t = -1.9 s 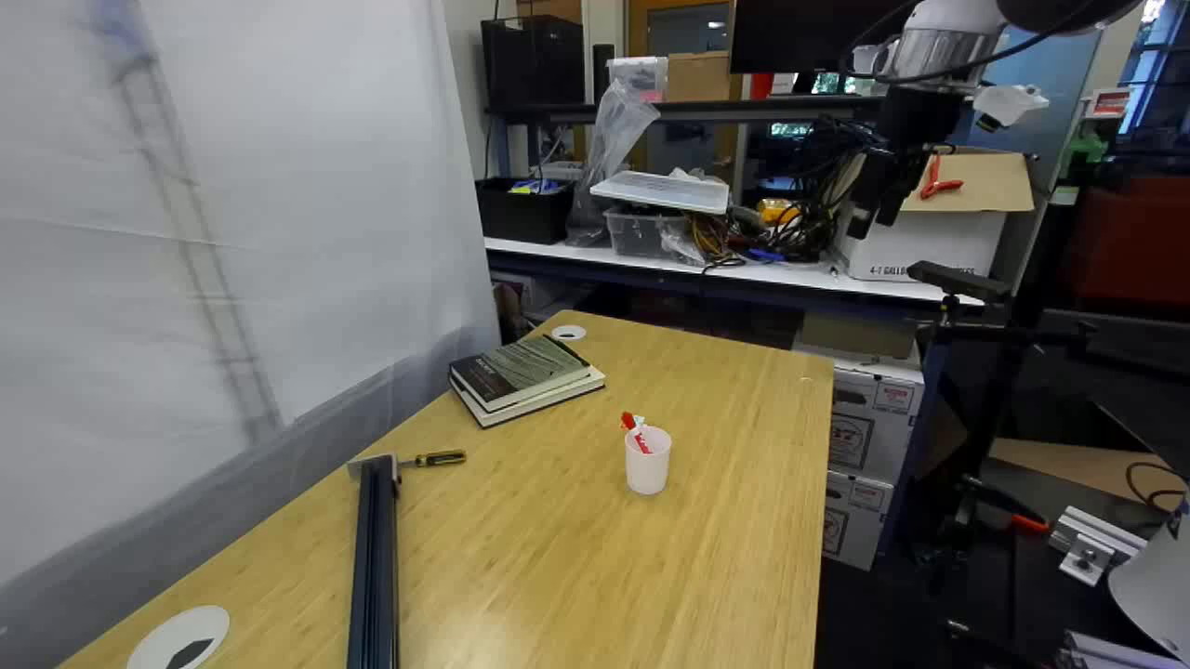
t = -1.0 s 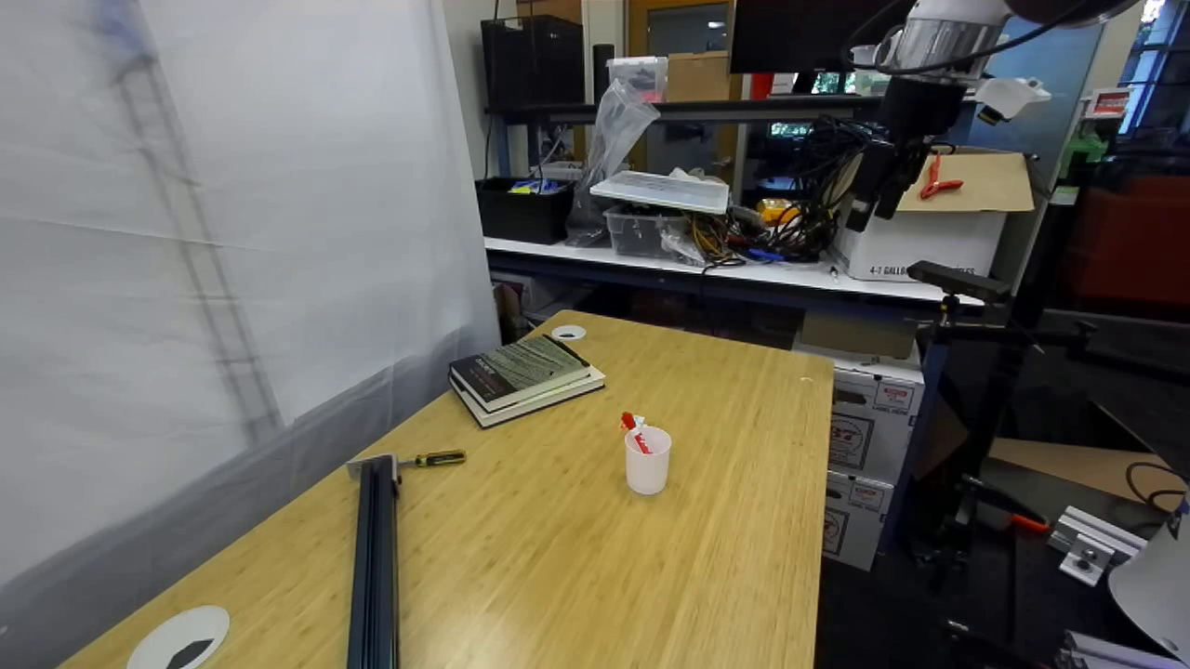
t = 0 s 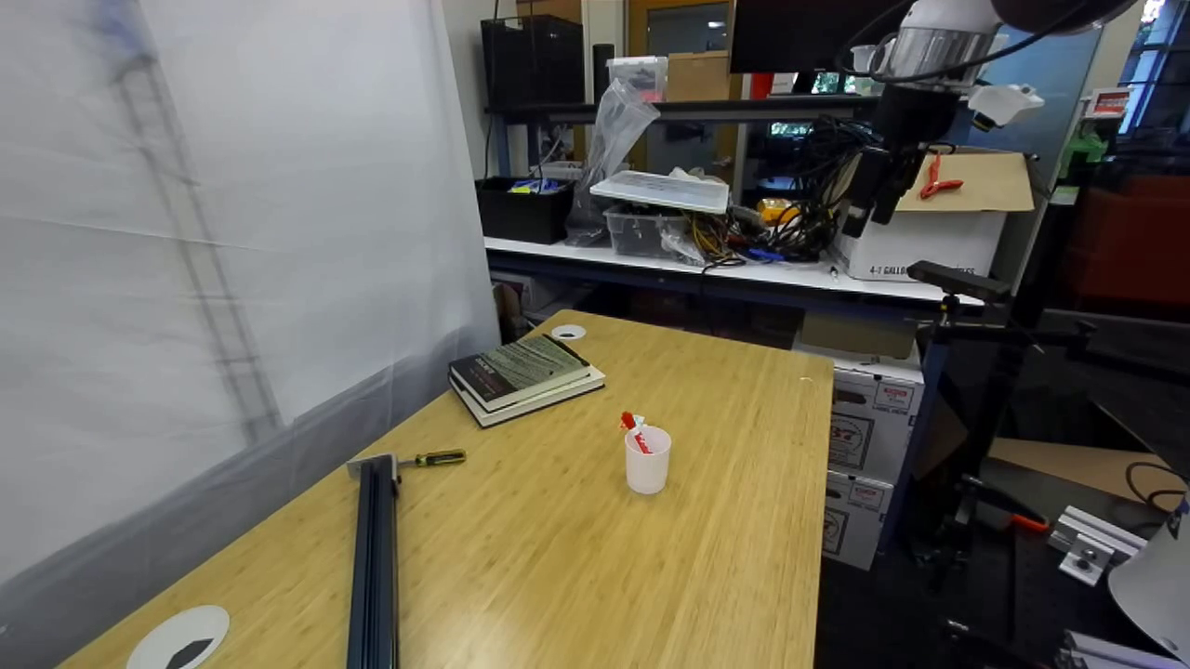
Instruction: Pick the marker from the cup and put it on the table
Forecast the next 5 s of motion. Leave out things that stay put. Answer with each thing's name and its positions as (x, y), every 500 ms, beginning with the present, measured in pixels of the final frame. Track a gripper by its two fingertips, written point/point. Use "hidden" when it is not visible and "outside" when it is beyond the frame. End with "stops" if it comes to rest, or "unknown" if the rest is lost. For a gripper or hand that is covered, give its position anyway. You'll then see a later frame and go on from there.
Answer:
gripper: (877, 220)/(852, 233) (830, 248)/(805, 265) (784, 265)/(761, 285) (755, 293)/(733, 314) (728, 323)/(705, 345) (695, 341)/(669, 363) (692, 364)/(664, 386) (688, 371)/(660, 395) (688, 383)/(661, 410) stops

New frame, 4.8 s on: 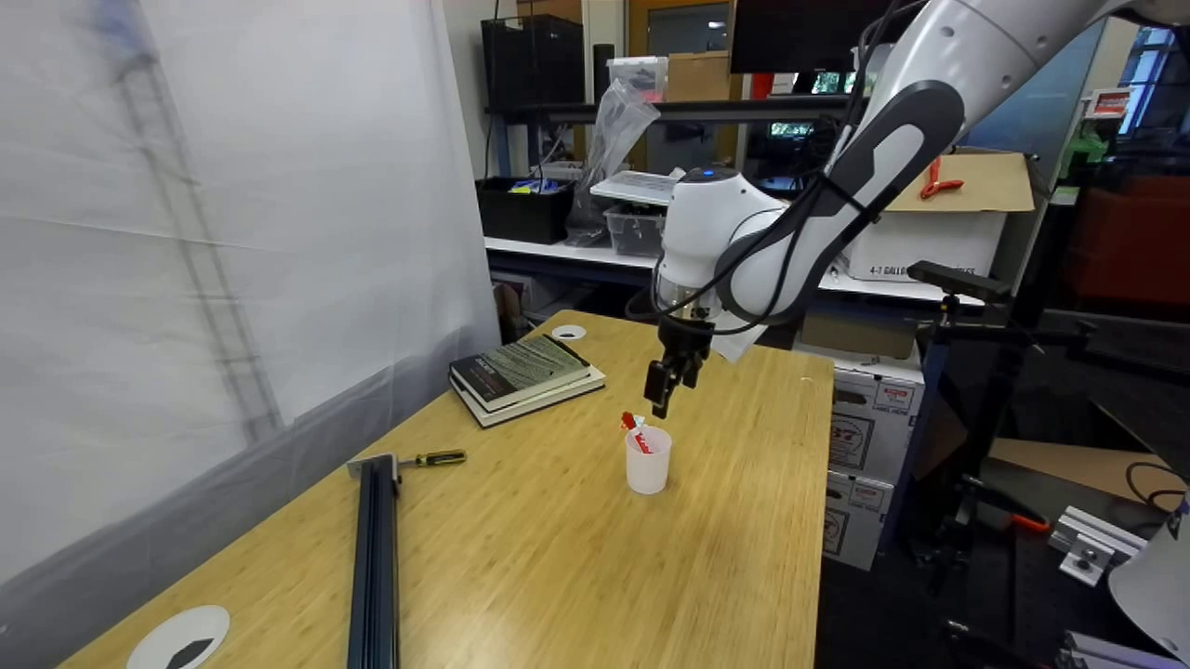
red and white marker: (643, 446) (643, 446) (643, 446) (643, 446) (645, 446) (650, 448) (649, 446) (646, 411) (668, 389) (695, 370) (706, 387)
gripper: (687, 384)/(661, 412) (687, 388)/(661, 417) (654, 403)/(628, 433) (643, 410)/(617, 441) (642, 419)/(622, 445) (635, 434)/(628, 443) (633, 435)/(628, 441) (627, 403)/(622, 409) (641, 372)/(636, 378) (674, 350)/(670, 355) (697, 376)/(693, 381)

